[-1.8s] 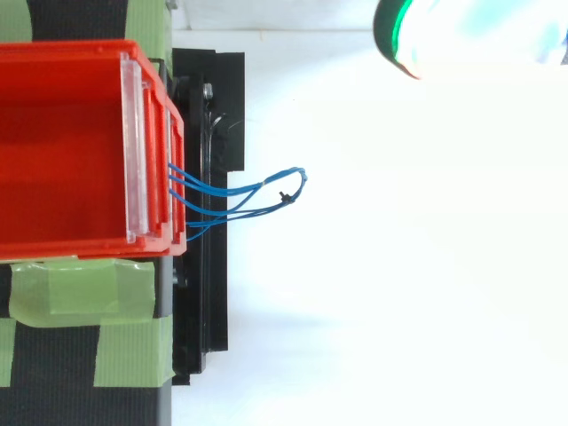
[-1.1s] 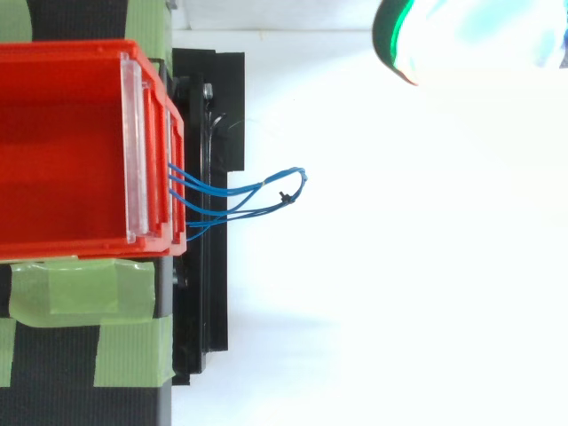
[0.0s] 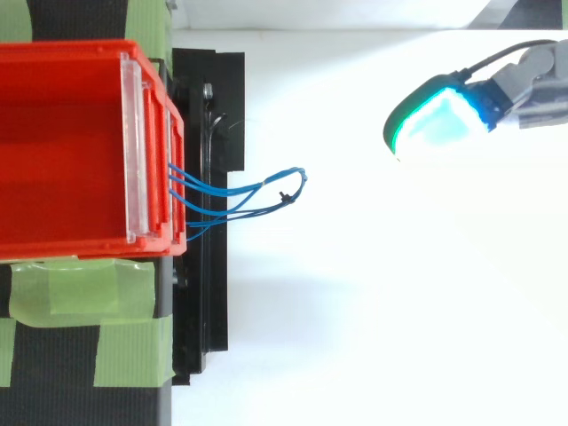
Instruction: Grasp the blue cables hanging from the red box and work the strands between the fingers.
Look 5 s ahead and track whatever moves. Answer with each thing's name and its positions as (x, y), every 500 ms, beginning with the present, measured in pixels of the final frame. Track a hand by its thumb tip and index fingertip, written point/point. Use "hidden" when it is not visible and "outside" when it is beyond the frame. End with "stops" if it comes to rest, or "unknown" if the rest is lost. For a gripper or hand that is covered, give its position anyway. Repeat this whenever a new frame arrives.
blue cable bundle: (247, 196) (247, 196) (247, 196) (247, 196) (247, 196) (247, 196) (247, 196) (247, 196) (247, 196) (244, 221) (244, 245)
five-fingered robot hand: (566, 266)/(404, 148) (545, 239)/(372, 146) (520, 219)/(341, 146) (486, 229)/(318, 150) (450, 234)/(290, 149) (413, 235)/(260, 145) (386, 238)/(239, 144) (374, 247)/(233, 149) (361, 255)/(226, 154) (352, 302)/(209, 192) (352, 331)/(205, 219)

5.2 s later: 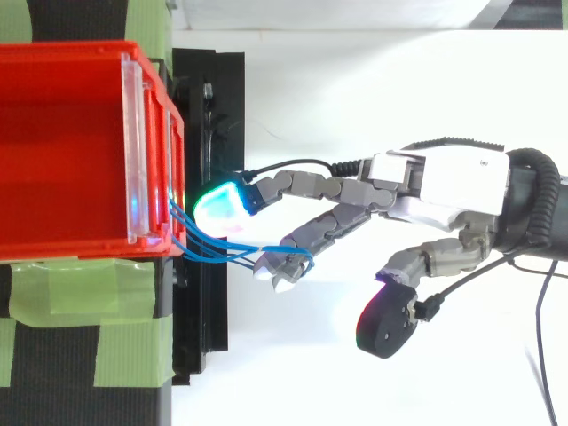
blue cable bundle: (246, 249) (248, 255) (255, 259) (277, 261) (278, 254) (279, 247) (282, 235) (287, 222) (292, 210) (296, 207) (295, 203)
five-fingered robot hand: (353, 335)/(205, 224) (351, 335)/(201, 223) (347, 338)/(196, 224) (334, 343)/(193, 236) (332, 346)/(208, 257) (330, 349)/(222, 279) (325, 328)/(232, 268) (318, 301)/(241, 250) (312, 278)/(251, 237) (312, 272)/(267, 245) (309, 261)/(271, 245)

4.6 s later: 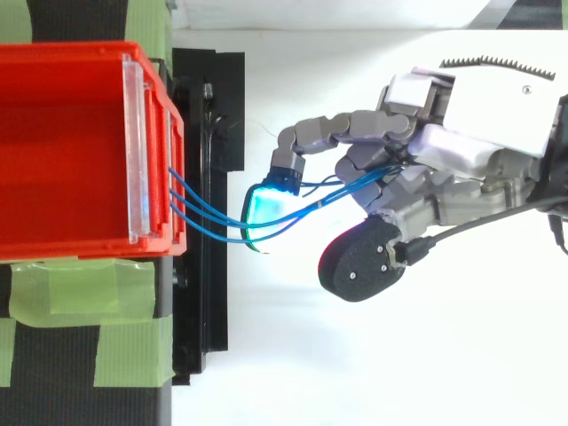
blue cable bundle: (296, 206) (295, 202) (294, 198) (293, 195) (293, 186) (295, 164) (295, 158) (292, 171) (293, 179) (294, 181) (295, 184)
five-fingered robot hand: (312, 271)/(271, 247) (308, 259)/(271, 245) (304, 247)/(271, 244) (300, 237)/(271, 243) (294, 213)/(276, 230) (291, 156)/(279, 182) (285, 136)/(273, 157) (280, 172)/(270, 178) (282, 196)/(273, 194) (281, 215)/(271, 201) (277, 228)/(269, 213)

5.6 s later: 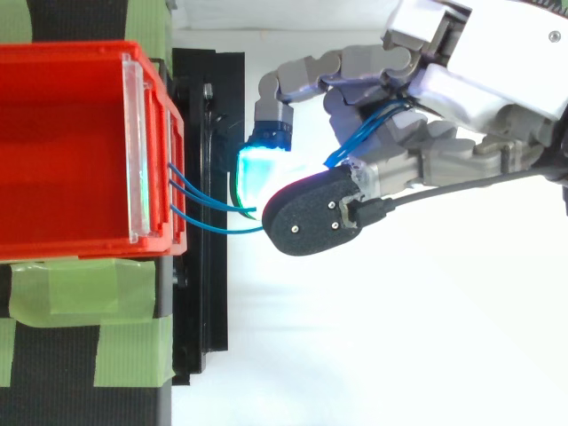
blue cable bundle: (293, 182) (294, 183) (294, 187) (293, 185) (293, 182) (293, 181) (294, 182) (295, 185) (297, 188) (299, 191) (302, 190)
five-fingered robot hand: (261, 219)/(259, 212) (265, 226)/(261, 212) (261, 231)/(263, 217) (255, 225)/(260, 209) (250, 220)/(255, 200) (247, 218)/(254, 197) (248, 223)/(258, 203) (253, 228)/(260, 207) (259, 231)/(259, 208) (263, 233)/(263, 210) (271, 233)/(267, 210)

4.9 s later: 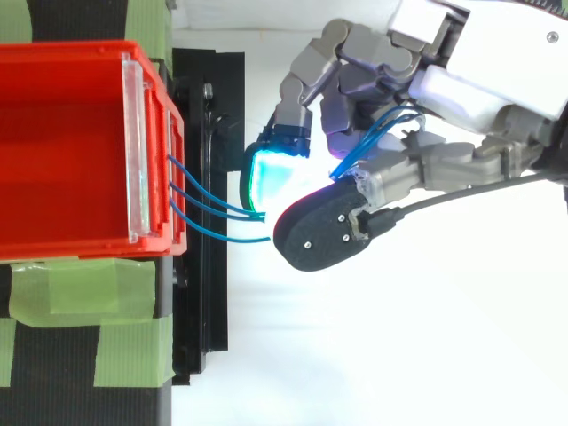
blue cable bundle: (302, 190) (303, 190) (303, 190) (302, 191) (302, 190) (301, 190) (299, 189) (305, 194) (309, 195) (312, 195) (315, 192)
five-fingered robot hand: (272, 233)/(266, 210) (268, 234)/(269, 211) (268, 236)/(271, 213) (266, 237)/(272, 214) (265, 237)/(272, 213) (272, 237)/(274, 215) (272, 236)/(275, 214) (279, 248)/(280, 217) (278, 250)/(282, 217) (274, 249)/(282, 217) (274, 245)/(279, 216)

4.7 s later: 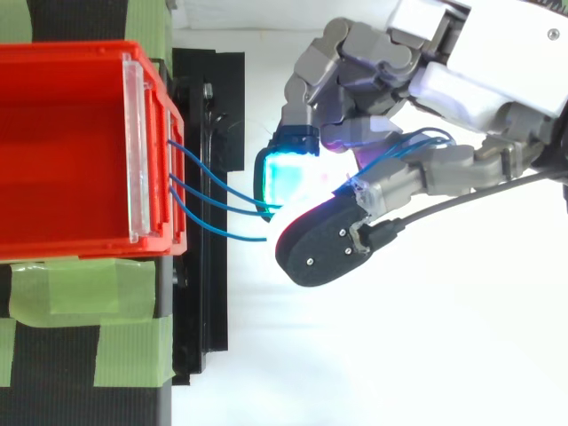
blue cable bundle: (313, 195) (316, 189) (318, 183) (318, 182) (318, 182) (317, 184) (319, 178) stops
five-fingered robot hand: (272, 248)/(282, 217) (275, 243)/(277, 215) (277, 237)/(272, 214) (273, 237)/(269, 211) (265, 241)/(268, 209) (266, 244)/(262, 204) (270, 222)/(260, 204) (270, 227)/(258, 205) (272, 233)/(260, 206) (274, 235)/(263, 208) (271, 230)/(267, 214)

